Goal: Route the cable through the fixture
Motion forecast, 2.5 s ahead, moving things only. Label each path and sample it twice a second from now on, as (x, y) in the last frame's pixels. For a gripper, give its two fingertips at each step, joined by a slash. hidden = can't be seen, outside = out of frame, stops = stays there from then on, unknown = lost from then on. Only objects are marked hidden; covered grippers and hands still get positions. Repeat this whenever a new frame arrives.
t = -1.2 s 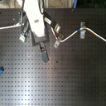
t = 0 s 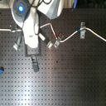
white cable with colored tape: (54, 32) (53, 32) (53, 33) (53, 35) (53, 35) (53, 36)
robot's right gripper: (37, 29)/(37, 28) (31, 29)/(31, 28) (30, 33)/(30, 32) (28, 31)/(28, 30) (28, 30)/(28, 29) (27, 30)/(27, 29)

